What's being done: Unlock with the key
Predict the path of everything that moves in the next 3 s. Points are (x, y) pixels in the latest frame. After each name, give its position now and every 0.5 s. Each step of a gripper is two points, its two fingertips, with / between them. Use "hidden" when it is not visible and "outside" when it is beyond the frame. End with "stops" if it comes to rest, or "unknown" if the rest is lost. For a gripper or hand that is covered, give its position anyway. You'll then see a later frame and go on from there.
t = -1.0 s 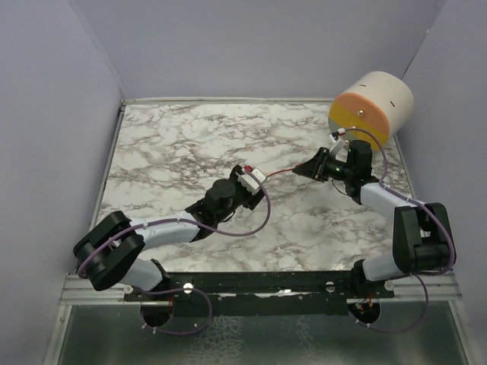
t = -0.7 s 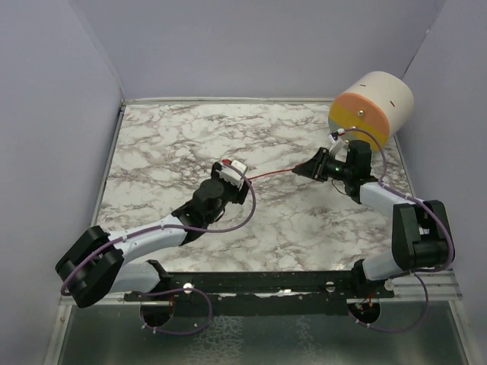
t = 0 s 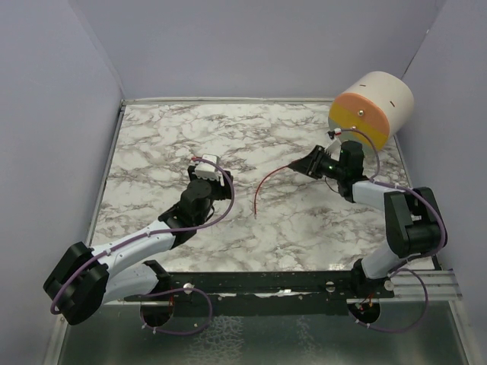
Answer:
red cable padlock with key: (274, 178) (260, 173) (249, 170) stops
robot's left gripper: (212, 173)/(232, 176) (218, 177)/(238, 181) (220, 177)/(240, 182) (220, 177)/(240, 182) (218, 177)/(241, 182) (208, 172)/(234, 174) (180, 177)/(207, 172)
robot's right gripper: (289, 166)/(291, 167) (271, 165)/(273, 166) (260, 158)/(262, 159) (258, 160)/(266, 164) (258, 163)/(270, 170) (287, 157)/(306, 166) (315, 176)/(335, 186)

